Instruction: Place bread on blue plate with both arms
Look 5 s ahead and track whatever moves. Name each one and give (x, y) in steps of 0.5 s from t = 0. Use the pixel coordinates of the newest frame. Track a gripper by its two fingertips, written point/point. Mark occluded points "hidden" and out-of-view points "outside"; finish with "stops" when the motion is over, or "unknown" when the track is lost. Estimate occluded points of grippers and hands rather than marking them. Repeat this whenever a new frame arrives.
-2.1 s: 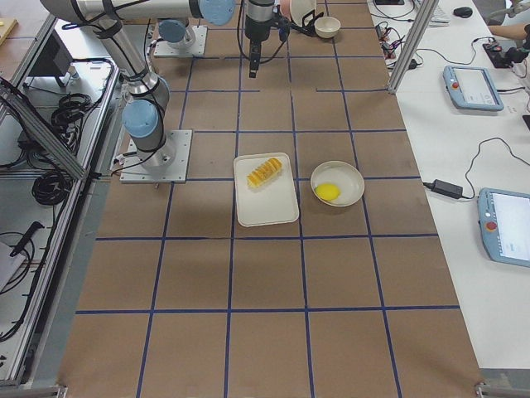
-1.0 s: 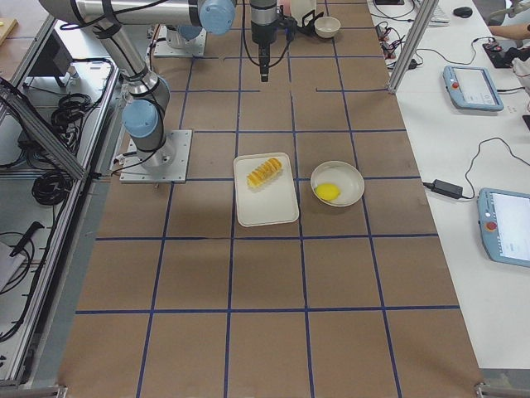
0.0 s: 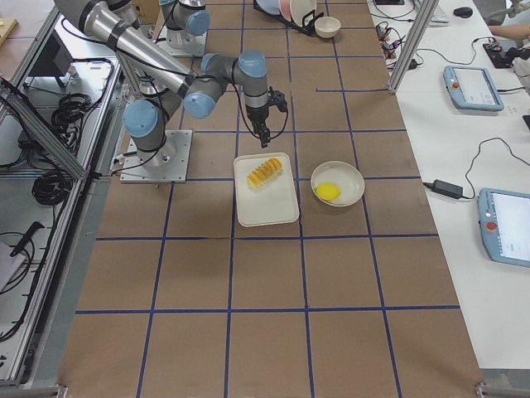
ridged yellow bread: (264, 172) (264, 172) (264, 172) (264, 172) (263, 173) (264, 165) (265, 157) (263, 139) (259, 111) (257, 102) (255, 97)
blue plate: (269, 3) (269, 3) (269, 3) (269, 3) (269, 3) hidden hidden hidden hidden hidden (282, 59)
black robot gripper: (265, 148)/(263, 143) (270, 157)/(267, 152) (275, 167)/(271, 162) (275, 172)/(272, 167) (275, 176)/(272, 171) (274, 167)/(272, 162) (274, 157)/(272, 153) (271, 139)/(270, 135) (267, 112)/(266, 107) (265, 103)/(264, 99) (264, 99)/(264, 94)

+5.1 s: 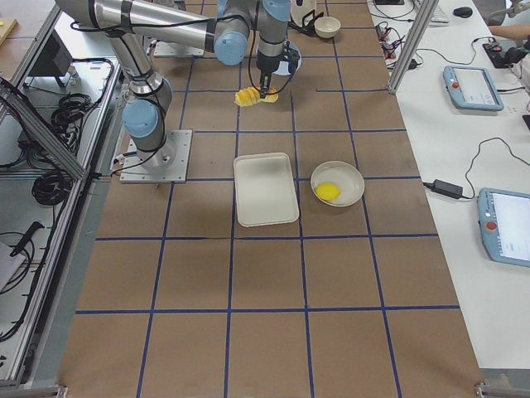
ridged yellow bread: (255, 96) (255, 96) (256, 95) (257, 86) (259, 75) (264, 72) (270, 69) (274, 68) (274, 71) (274, 74) (274, 77)
blue plate: (282, 59) (280, 69) (277, 79) stops
black robot gripper: (263, 98)/(263, 94) (264, 97)/(264, 93) (264, 97)/(264, 93) (265, 88)/(265, 83) (266, 75)/(265, 71) (271, 72)/(270, 69) (277, 69)/(275, 66) (281, 68)/(279, 64) (281, 70)/(279, 67) (281, 72)/(279, 69) (283, 75)/(280, 71)

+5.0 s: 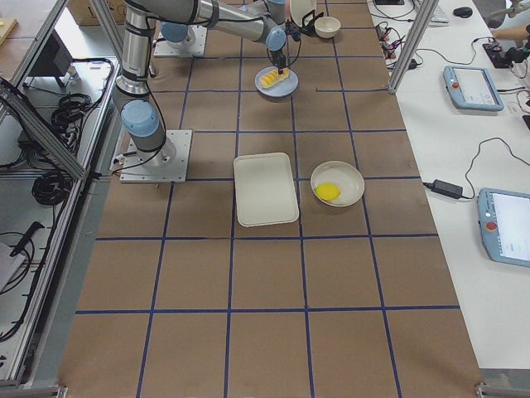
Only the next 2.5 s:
black robot gripper: (282, 75)/(279, 71) (294, 74)/(292, 70) (306, 73)/(305, 69) (303, 71)/(303, 67) (288, 67)/(288, 63) (281, 65)/(281, 61)

